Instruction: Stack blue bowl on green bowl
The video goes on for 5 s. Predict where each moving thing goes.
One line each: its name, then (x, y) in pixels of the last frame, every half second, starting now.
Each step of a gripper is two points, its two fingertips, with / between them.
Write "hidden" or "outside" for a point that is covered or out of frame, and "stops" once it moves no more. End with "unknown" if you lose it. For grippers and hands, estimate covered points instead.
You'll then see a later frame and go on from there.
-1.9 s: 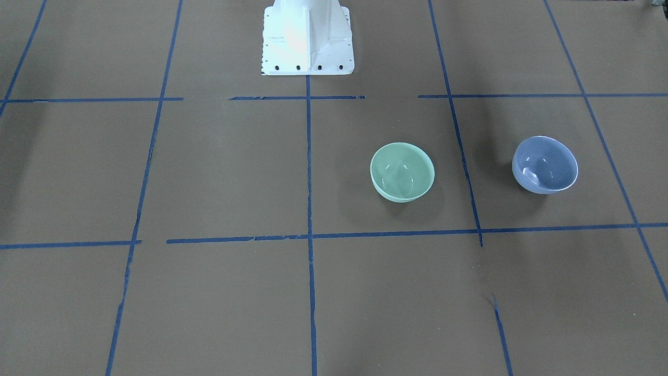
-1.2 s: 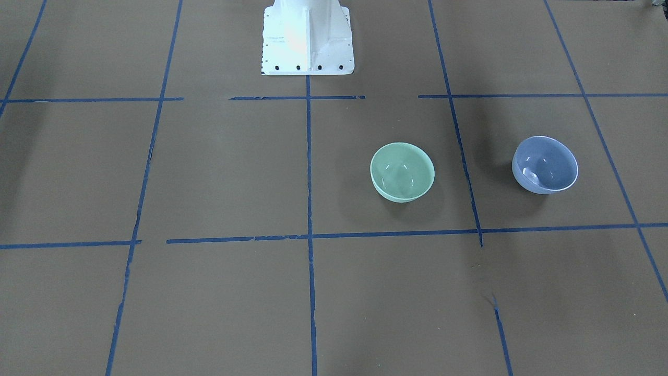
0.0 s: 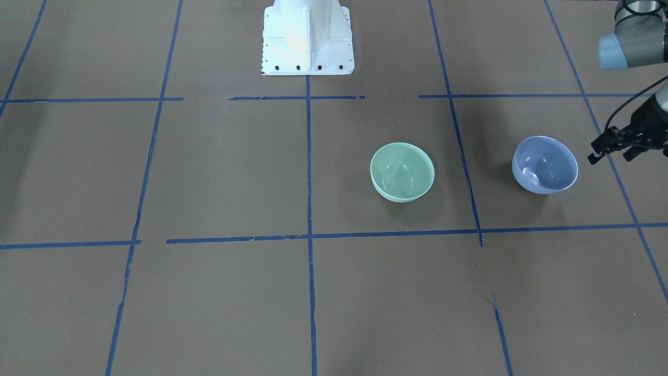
blue bowl: (544, 165) (544, 165) (545, 165) (558, 158) (572, 152) (584, 140) (571, 130) (461, 139) (433, 146) (422, 151) (411, 157)
robot's left gripper: (625, 158)/(592, 160) (594, 161)/(563, 164) (584, 165)/(556, 165) (568, 166)/(565, 166) (580, 158)/(578, 158) (639, 136)/(637, 136) (598, 128)/(596, 128) (484, 133)/(482, 133) (444, 156)/(443, 156) (440, 156)/(438, 157) (436, 154)/(434, 154)

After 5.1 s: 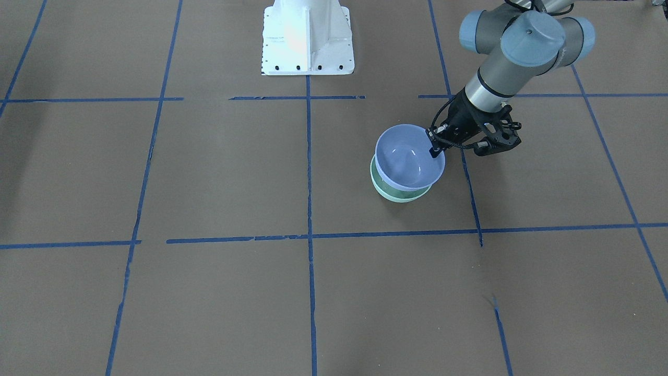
robot's left gripper: (435, 153)/(433, 154) (440, 152)/(428, 155) (451, 146)/(420, 150) (507, 152)/(469, 151) (617, 156)/(567, 152) outside/(652, 131) outside outside stops

